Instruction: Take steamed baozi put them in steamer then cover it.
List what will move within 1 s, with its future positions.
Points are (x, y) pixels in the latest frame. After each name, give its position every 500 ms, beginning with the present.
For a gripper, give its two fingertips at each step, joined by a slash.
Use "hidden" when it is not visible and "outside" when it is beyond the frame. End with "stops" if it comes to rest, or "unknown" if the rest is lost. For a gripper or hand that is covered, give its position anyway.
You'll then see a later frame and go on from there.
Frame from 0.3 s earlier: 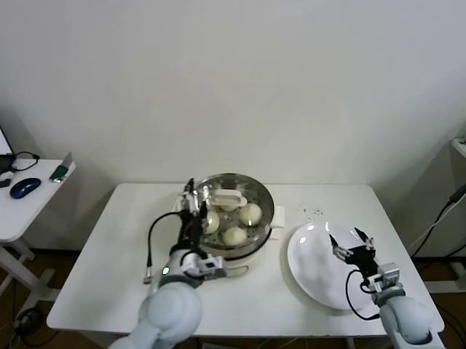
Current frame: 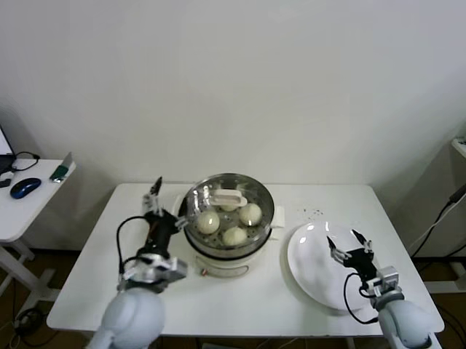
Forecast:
robot's left gripper: (164, 178)/(186, 197) (115, 204)/(150, 212) (97, 231)/(132, 232)

